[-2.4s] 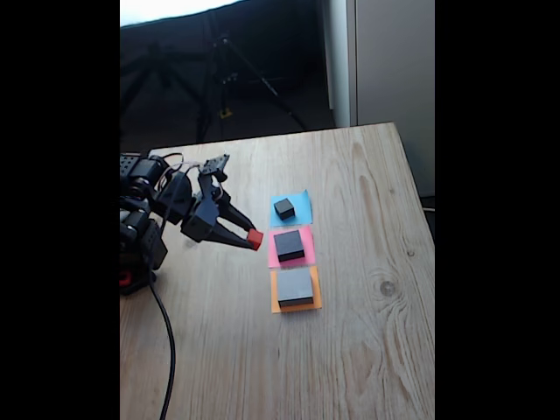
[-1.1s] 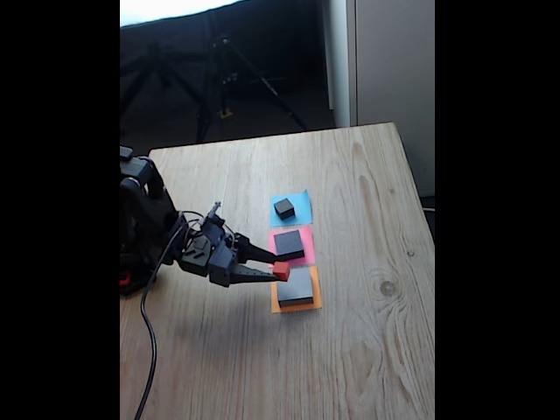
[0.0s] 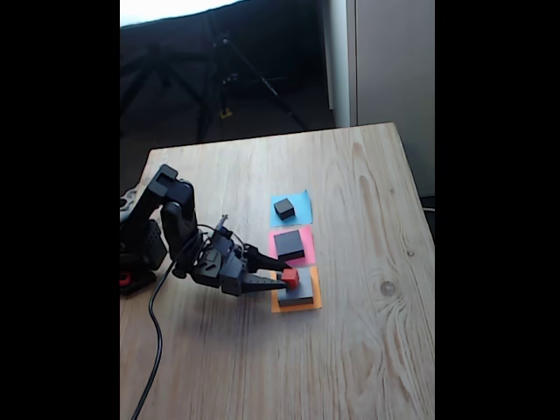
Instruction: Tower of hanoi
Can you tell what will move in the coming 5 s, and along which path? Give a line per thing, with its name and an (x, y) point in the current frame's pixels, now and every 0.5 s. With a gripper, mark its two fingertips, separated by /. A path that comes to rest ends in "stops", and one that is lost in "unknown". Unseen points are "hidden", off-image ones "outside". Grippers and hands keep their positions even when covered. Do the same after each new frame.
black robot gripper: (288, 285)/(293, 270) (289, 286)/(294, 270) (290, 286)/(297, 264) (288, 285)/(301, 257) (289, 275)/(298, 246) (285, 253)/(288, 237) (247, 204)/(248, 198) (214, 168)/(214, 164) (222, 177)/(215, 165) (240, 195)/(229, 175) (256, 206)/(243, 184)

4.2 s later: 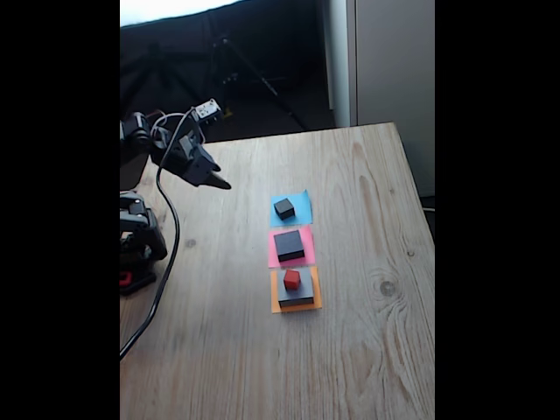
small black cube: (284, 209) (284, 209) (284, 209) (284, 209) (284, 209) (284, 209) (284, 209) (284, 209) (285, 210) (275, 203) (271, 182)
black robot gripper: (231, 188)/(220, 170) (247, 199)/(234, 179) (263, 210)/(248, 187) (277, 217)/(260, 193) (288, 217)/(270, 194) (293, 215)/(274, 194) (294, 215)/(275, 194) (295, 215)/(281, 199) (295, 215)/(283, 202) (284, 208)/(274, 195) (280, 188)/(271, 176)

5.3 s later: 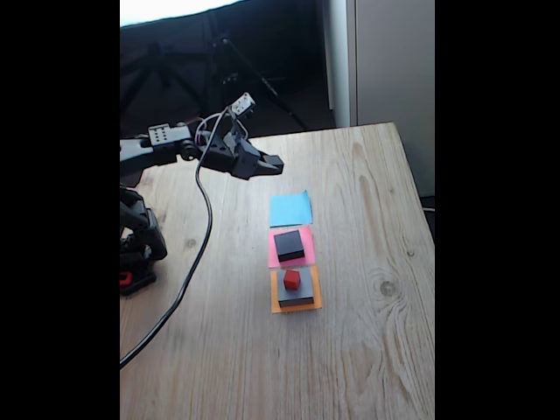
small black cube: (274, 165) (232, 144) (227, 188) (249, 214) (267, 235) (273, 236) (279, 236) (284, 237) stops
black robot gripper: (282, 171)/(275, 159) (240, 154)/(234, 141) (232, 199)/(230, 181) (254, 224)/(252, 206) (273, 244)/(271, 226) (279, 245)/(277, 226) (284, 245)/(282, 226) (289, 246)/(286, 227) (290, 247)/(288, 227) (290, 247)/(289, 228) (292, 243)/(292, 222)

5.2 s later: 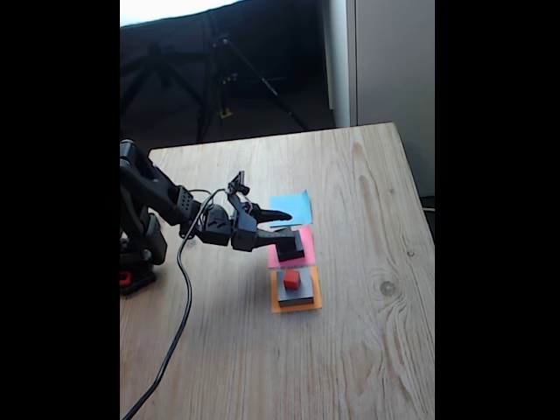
black robot gripper: (293, 240)/(292, 217) (291, 227)/(290, 216) (270, 209)/(270, 204) (238, 216)/(240, 208) (243, 235)/(248, 222) (262, 255)/(269, 235) (282, 275)/(291, 247) (289, 285)/(298, 257) (293, 288)/(300, 261) (290, 293)/(299, 266) (288, 295)/(297, 270)

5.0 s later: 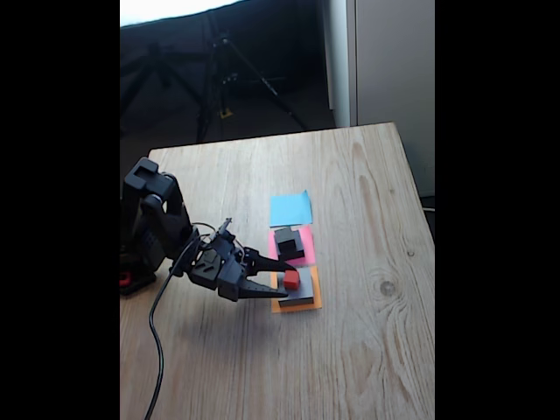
small red cube: (291, 280) (290, 284) (291, 286) (287, 278) (286, 268) (280, 240) (269, 221) (257, 214) (262, 216) (279, 223) (280, 227)
black robot gripper: (288, 295)/(297, 270) (288, 294)/(296, 277) (290, 291)/(296, 277) (288, 283)/(291, 268) (286, 274)/(291, 257) (282, 247)/(285, 231) (271, 227)/(273, 212) (259, 219)/(260, 206) (264, 220)/(265, 207) (281, 228)/(280, 215) (282, 231)/(281, 218)

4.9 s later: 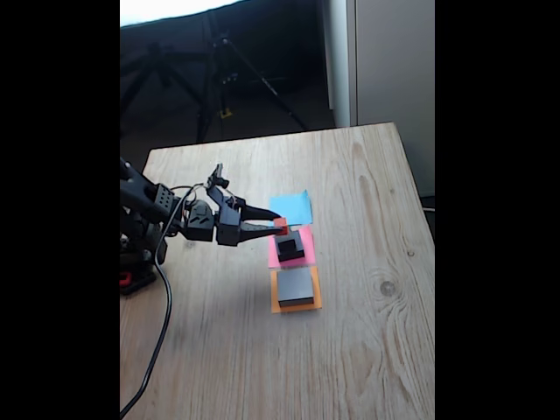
black robot gripper: (283, 231)/(282, 218) (280, 232)/(279, 219) (280, 232)/(280, 219) (284, 233)/(283, 220) (285, 234)/(284, 220) (285, 233)/(284, 218) (288, 228)/(286, 209) (278, 214)/(276, 200) (244, 195)/(244, 189) (219, 197)/(223, 185) (232, 229)/(241, 204)

